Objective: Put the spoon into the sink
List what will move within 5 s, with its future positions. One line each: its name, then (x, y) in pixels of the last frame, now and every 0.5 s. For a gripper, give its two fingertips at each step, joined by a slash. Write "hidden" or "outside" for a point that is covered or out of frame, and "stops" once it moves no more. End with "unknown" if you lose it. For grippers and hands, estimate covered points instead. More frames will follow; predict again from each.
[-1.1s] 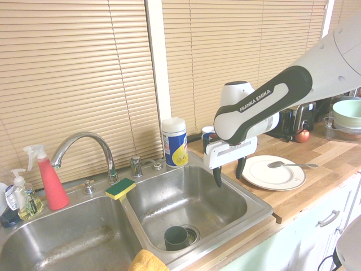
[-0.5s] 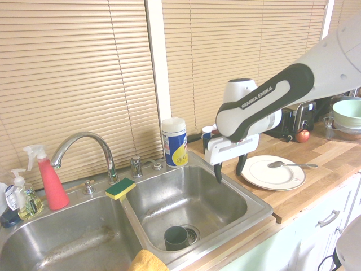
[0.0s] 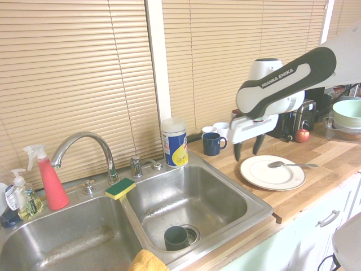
metal spoon: (292, 165) (292, 165) (292, 165) (292, 165) (292, 165) (293, 165) (296, 166) (292, 162) (280, 148) (218, 173) (193, 200)
robot gripper: (237, 161)/(254, 154) (262, 163)/(275, 153) (268, 164)/(280, 154) (274, 165)/(284, 156) (279, 165)/(289, 158) (281, 166)/(287, 161) (282, 167)/(285, 164) (277, 161)/(279, 159) (266, 143)/(268, 142) (204, 166)/(206, 164) (182, 194)/(184, 193)

